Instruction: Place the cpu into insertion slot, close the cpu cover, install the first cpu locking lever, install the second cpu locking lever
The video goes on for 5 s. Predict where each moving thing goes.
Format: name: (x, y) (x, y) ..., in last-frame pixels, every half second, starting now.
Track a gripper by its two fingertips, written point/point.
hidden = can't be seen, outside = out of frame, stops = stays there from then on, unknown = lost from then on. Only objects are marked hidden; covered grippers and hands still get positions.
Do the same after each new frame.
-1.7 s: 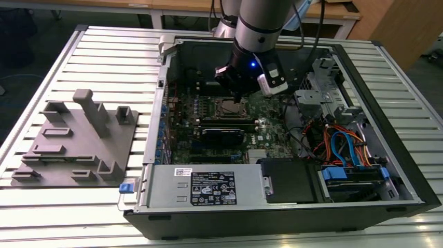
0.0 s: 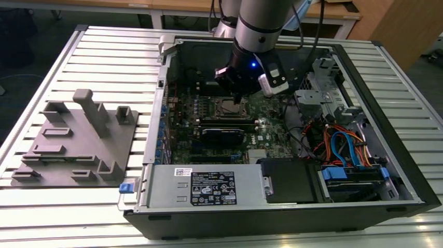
gripper: (236, 105)/(236, 105) (236, 106)/(236, 106) (236, 108)/(236, 108) (234, 108)/(234, 108) (232, 108)/(232, 108) (232, 110)/(232, 110) (232, 111)/(231, 111) (230, 113)/(230, 113) (229, 114)/(229, 114) (227, 114)/(227, 114) (226, 115)/(226, 115)

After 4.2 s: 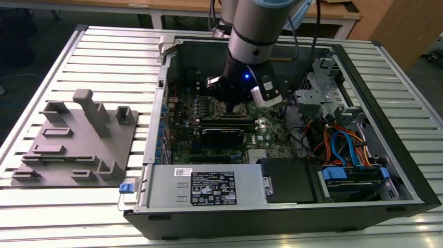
gripper: (228, 114)/(228, 114) (226, 115)/(226, 115) (226, 116)/(226, 116) (225, 116)/(225, 116) (224, 117)/(224, 117) (224, 117)/(224, 117) (224, 117)/(224, 117) (223, 118)/(223, 118) stops

